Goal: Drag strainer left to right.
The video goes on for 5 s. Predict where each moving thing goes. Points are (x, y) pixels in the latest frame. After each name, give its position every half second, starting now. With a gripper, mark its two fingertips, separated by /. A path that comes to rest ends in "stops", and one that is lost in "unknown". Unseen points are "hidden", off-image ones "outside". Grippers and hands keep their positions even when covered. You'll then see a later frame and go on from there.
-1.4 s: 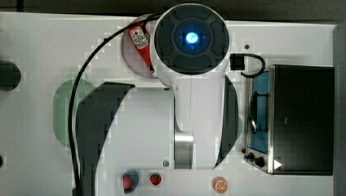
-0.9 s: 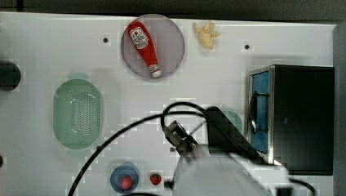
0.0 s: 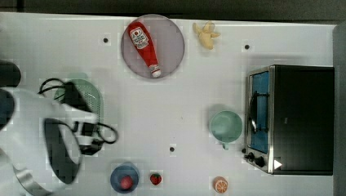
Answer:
green oval strainer: (78, 114) (78, 114) (78, 114) (86, 115) (98, 118) (125, 117) (154, 114) (177, 113) (186, 114) (190, 115) (190, 115)
gripper: (97, 140)/(81, 115) (67, 146)/(62, 121) (82, 128)/(81, 106) (101, 124)/(102, 103) (113, 130)/(114, 108) (139, 131)/(142, 110) (169, 126)/(171, 104) (190, 124)/(193, 103) (202, 126)/(202, 104) (198, 133)/(195, 110) (205, 117)/(187, 90)

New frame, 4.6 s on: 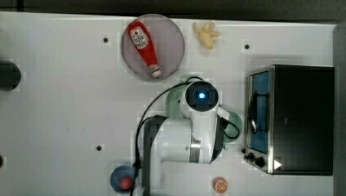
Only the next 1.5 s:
gripper: (197, 132)/(189, 108) (212, 118)/(189, 88) (231, 142)/(200, 107) (220, 135)/(191, 107)

